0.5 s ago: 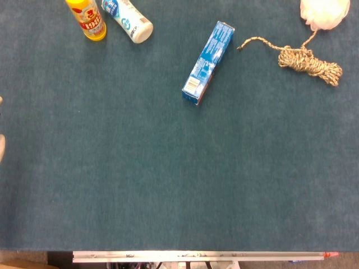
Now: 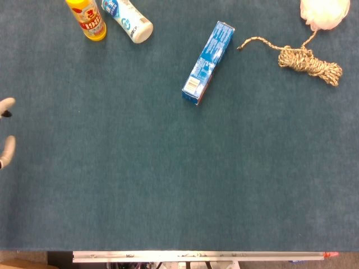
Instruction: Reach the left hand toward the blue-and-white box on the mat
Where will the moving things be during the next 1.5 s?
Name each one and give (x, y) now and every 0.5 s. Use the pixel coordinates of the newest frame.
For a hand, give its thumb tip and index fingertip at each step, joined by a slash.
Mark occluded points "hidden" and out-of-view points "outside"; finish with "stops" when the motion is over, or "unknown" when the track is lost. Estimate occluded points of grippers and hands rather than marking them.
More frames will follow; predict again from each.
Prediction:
silver robot hand: (11, 137)/(13, 100) (77, 149)/(86, 105) (127, 159)/(151, 127) (147, 168)/(177, 140)

